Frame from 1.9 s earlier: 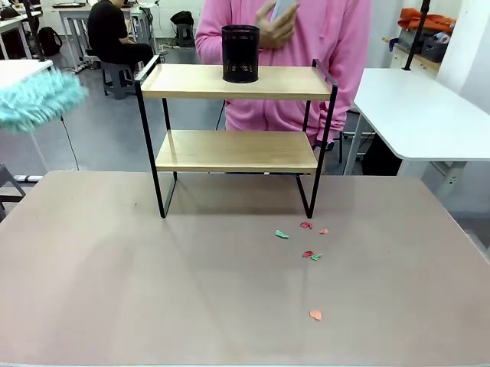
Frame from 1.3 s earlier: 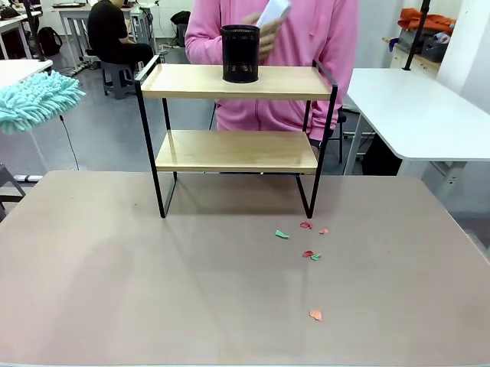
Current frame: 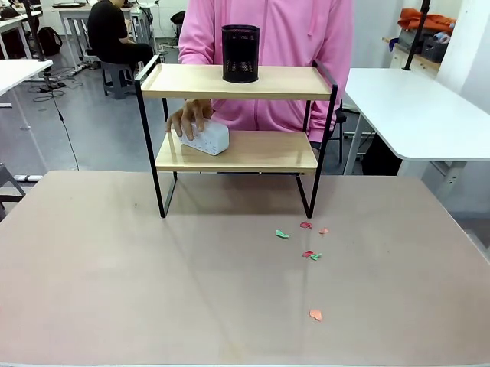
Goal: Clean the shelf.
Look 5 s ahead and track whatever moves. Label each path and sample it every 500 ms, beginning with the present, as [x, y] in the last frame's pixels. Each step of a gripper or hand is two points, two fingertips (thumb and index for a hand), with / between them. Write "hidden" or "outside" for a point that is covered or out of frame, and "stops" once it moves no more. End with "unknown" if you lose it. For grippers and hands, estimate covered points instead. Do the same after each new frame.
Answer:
turquoise microfiber duster: hidden [65, 32] [114, 48] [149, 134] [173, 190] [185, 198] [193, 194] [200, 189] [203, 186] stops
hand on the left: [168, 131]/[180, 136] [223, 129]/[234, 134] outside outside outside outside outside outside outside outside outside
robot's left gripper: outside outside outside outside [22, 177]/[29, 183] [69, 184]/[73, 189] [64, 179]/[69, 184] [80, 175]/[83, 181] [81, 176]/[85, 181] stops
robot's right gripper: outside [466, 130]/outside [440, 128]/[463, 98] [362, 138]/[378, 109] [340, 160]/[356, 121] [314, 191]/[328, 156] [305, 206]/[317, 173] [302, 213]/[315, 181] [299, 212]/[300, 208] [299, 217]/[303, 208] [300, 217]/[302, 212]

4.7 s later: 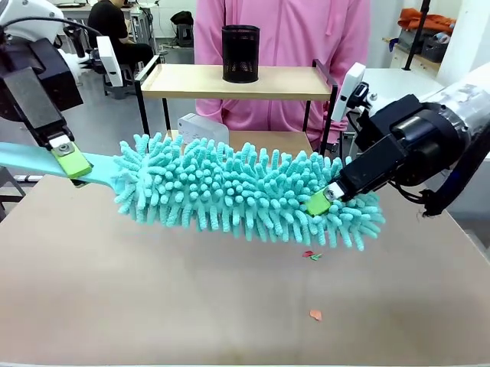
turquoise microfiber duster: [204, 186] [205, 188] [206, 191] [237, 175] [276, 155] hidden hidden [487, 102] [475, 123] [468, 135] [465, 135]
hand on the right: outside outside outside outside outside outside [317, 171]/[322, 181] [317, 168]/[322, 180] [410, 120]/[389, 146] [453, 99]/[425, 122] [432, 108]/[417, 116]
robot's left gripper: [81, 176]/[85, 182] [67, 155]/[91, 190] [69, 157]/[91, 189] [57, 134]/[85, 180] [51, 84]/[71, 136] [28, 60]/[46, 113] [27, 54]/[45, 107] stops
robot's right gripper: [299, 216]/[302, 211] [300, 217]/[302, 212] [300, 217]/[303, 212] [303, 215]/[305, 210] [344, 196]/[347, 190] [446, 103]/[455, 94] outside outside outside outside outside

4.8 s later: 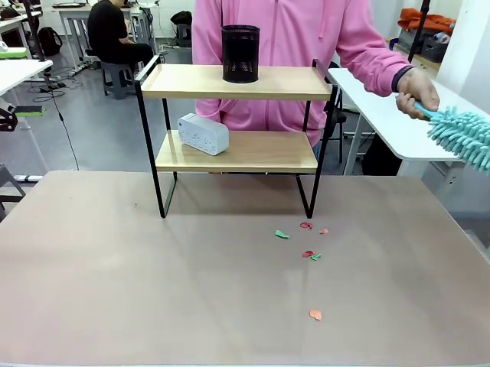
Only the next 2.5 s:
turquoise microfiber duster: [467, 135] [462, 135] [450, 129] [397, 82] [329, 17] [300, 11]
hand on the right: [433, 109]/[420, 117] [429, 107]/[414, 115] [417, 103]/[403, 112] [371, 85]/[360, 92] [320, 58]/[311, 64] [297, 50]/[286, 56]
robot's right gripper: outside outside outside outside [446, 162]/[468, 114] [425, 160]/[445, 111]

